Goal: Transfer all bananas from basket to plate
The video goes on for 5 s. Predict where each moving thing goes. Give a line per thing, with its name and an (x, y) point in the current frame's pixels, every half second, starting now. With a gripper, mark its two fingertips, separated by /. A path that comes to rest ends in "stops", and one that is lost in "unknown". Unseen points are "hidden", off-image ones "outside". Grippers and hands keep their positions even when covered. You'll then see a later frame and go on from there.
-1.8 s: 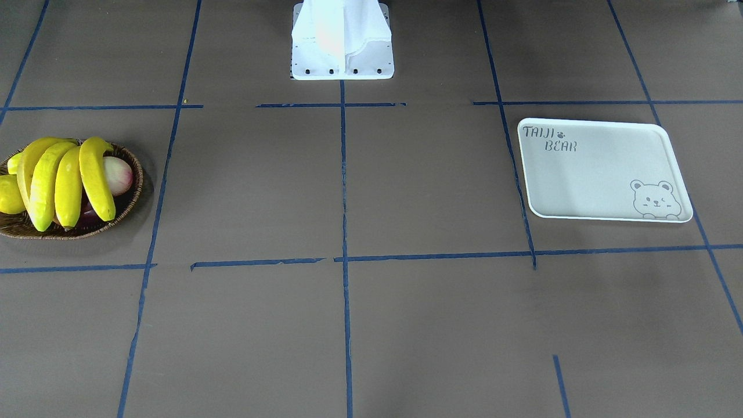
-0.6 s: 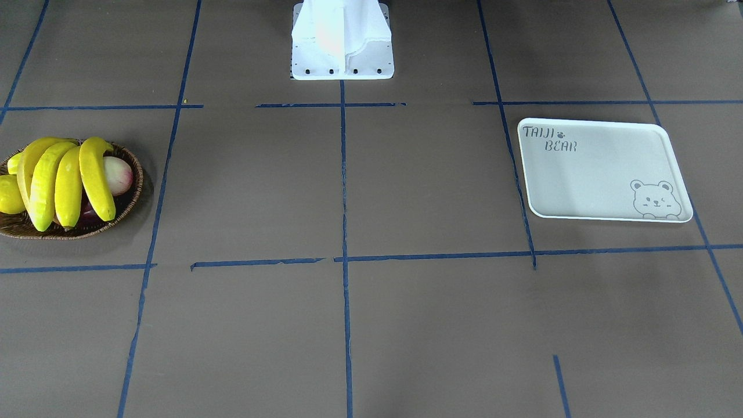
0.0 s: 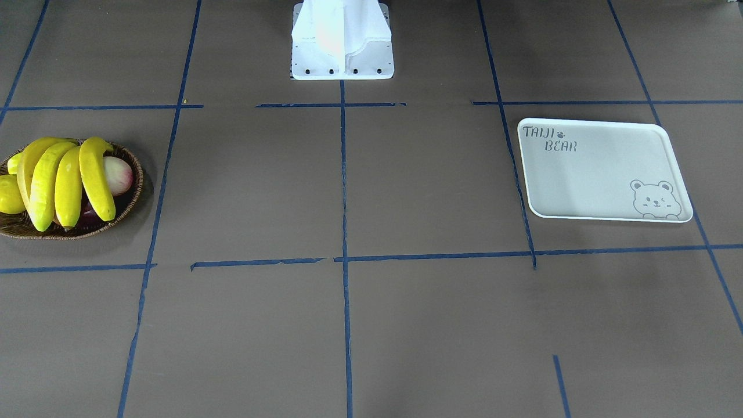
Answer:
robot's right gripper: outside outside outside outside outside (56, 159)/(6, 169) (91, 145)/(43, 153) (102, 146)/(57, 154) (98, 151)/(68, 156) (102, 151)/(77, 156) (105, 151)/(80, 156)

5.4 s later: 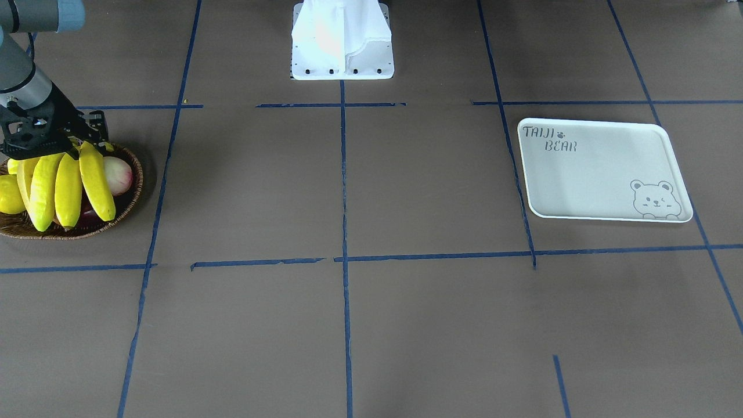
yellow banana: (95, 178) (95, 178) (94, 179) (89, 172) (115, 160) (203, 152) (291, 143) (317, 139) (333, 135) stops
robot's left gripper: outside outside outside outside outside (703, 183)/(671, 182) (604, 187)/(581, 185) (453, 165)/(432, 162) (373, 137)/(351, 134) (346, 131)/(322, 128) (342, 137)/(320, 135)
robot's right gripper: (104, 151)/(79, 156) (103, 152)/(80, 157) (100, 153)/(83, 156) (93, 145)/(76, 148) (104, 131)/(88, 134) (205, 135)/(193, 139) (294, 115)/(282, 122) (330, 108)/(318, 116) (335, 106)/(324, 113) (339, 103)/(327, 111) (339, 101)/(328, 109)

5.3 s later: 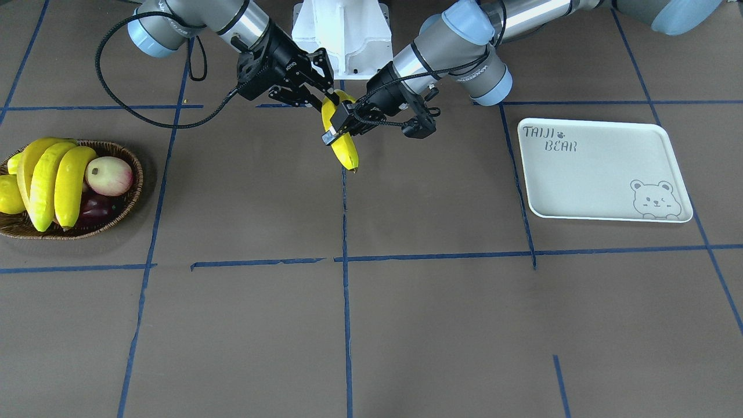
yellow banana: (339, 131) (373, 145) (406, 159) (450, 168) (530, 163) (609, 158) (636, 161) (640, 167) (643, 173) stops
robot's left gripper: (334, 141)/(325, 141) (336, 144)/(327, 143) (365, 166)/(357, 167) (480, 182)/(471, 184) (589, 162)/(578, 163) (628, 168)/(617, 170) (645, 175)/(634, 178) (658, 176)/(632, 182) (655, 177)/(620, 185) (635, 179)/(604, 187) (627, 182)/(596, 191)
robot's right gripper: (338, 101)/(326, 109) (342, 95)/(318, 111) (335, 86)/(302, 108) (277, 112)/(241, 130) (228, 138)/(185, 148) (204, 148)/(158, 157) (200, 151)/(154, 159) (197, 153)/(152, 162) (140, 153)/(92, 163) (71, 145)/(22, 152) (54, 153)/(19, 156)

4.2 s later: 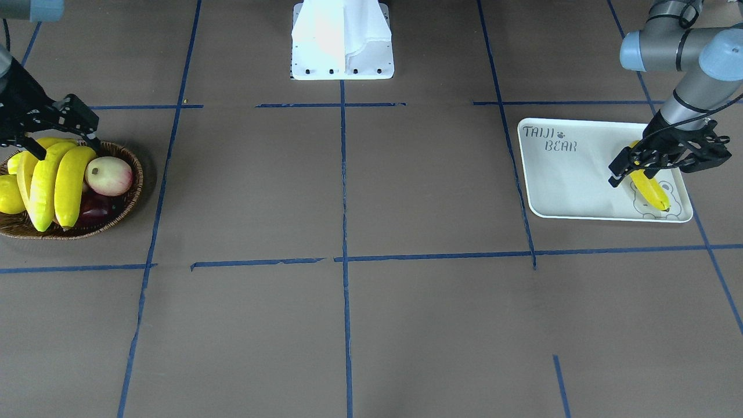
greenish-yellow banana: (44, 185) (44, 185) (44, 185) (44, 185) (44, 185) (44, 185) (44, 186) (34, 176) (23, 165) (12, 153) (106, 142)
robot's left gripper: (647, 178)/(613, 185) (631, 180)/(600, 188) (625, 183)/(595, 192) (622, 187)/(592, 195) (621, 188)/(591, 196) (621, 188)/(590, 196) (620, 189)/(590, 197) (619, 190)/(588, 198) (618, 190)/(588, 198) (617, 190)/(586, 198) (594, 196)/(565, 205)
robot's right gripper: (102, 148)/(53, 158) (62, 148)/(18, 153) (53, 156)/(23, 158) (58, 158)/(29, 160) (61, 159)/(34, 161) (60, 159)/(34, 161) (64, 160)/(40, 162) (63, 160)/(45, 162) (45, 152)/(27, 153) (19, 130)/(1, 133) (129, 142)/(113, 146)

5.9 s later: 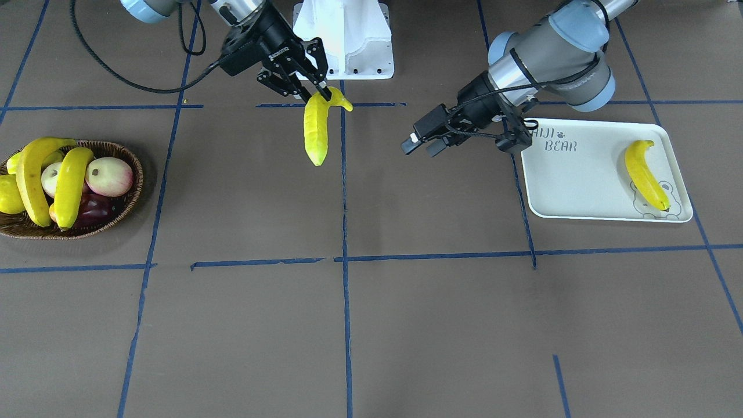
greenish-yellow banana: (317, 123) (333, 122) (344, 121) (346, 123) (384, 131) (441, 142) (498, 154) (545, 158) (584, 157) (621, 156) (619, 161)
robot's left gripper: (431, 155)/(408, 151) (392, 137)/(368, 132) (364, 128)/(338, 122) (346, 132)/(326, 126) (343, 136)/(333, 133) (358, 148)/(348, 145) (460, 176)/(450, 176) (577, 169)/(566, 168) (612, 165)/(601, 165) (622, 169)/(604, 170) (632, 162)/(600, 161)
robot's right gripper: (326, 99)/(312, 105) (354, 95)/(340, 102) (357, 93)/(343, 100) (356, 92)/(343, 100) (359, 86)/(337, 97) (354, 73)/(317, 93) (277, 104)/(236, 118) (203, 125)/(158, 134) (177, 131)/(131, 138) (173, 132)/(127, 139) (137, 133)/(89, 139)

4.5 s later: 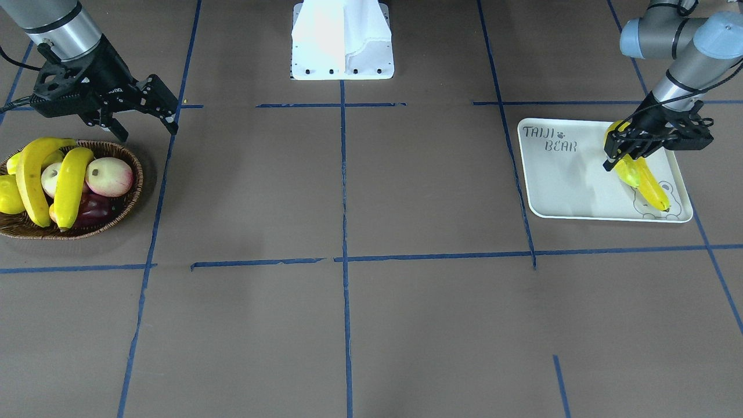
greenish-yellow banana: (621, 156) (619, 161) (616, 167) stops
long yellow banana: (31, 178) (31, 178) (31, 178) (31, 178) (31, 178) (31, 178) (31, 178) hidden hidden hidden (269, 207)
robot's left gripper: (621, 169)/(604, 170) (632, 163)/(599, 162) (647, 158)/(618, 156) (647, 160)/(618, 158) (647, 160)/(618, 159) (647, 162)/(618, 161) (647, 164)/(618, 163) (647, 166)/(618, 165) (643, 168)/(614, 166) (609, 177)/(581, 178) (524, 176)/(498, 179)
robot's right gripper: (174, 132)/(128, 138) (141, 134)/(93, 140) (80, 127)/(33, 133) (45, 135)/(6, 142) (39, 146)/(3, 148) (49, 151)/(16, 153) (50, 152)/(24, 154) (19, 149)/(5, 151) outside (74, 184)/(59, 190) (231, 184)/(215, 191)

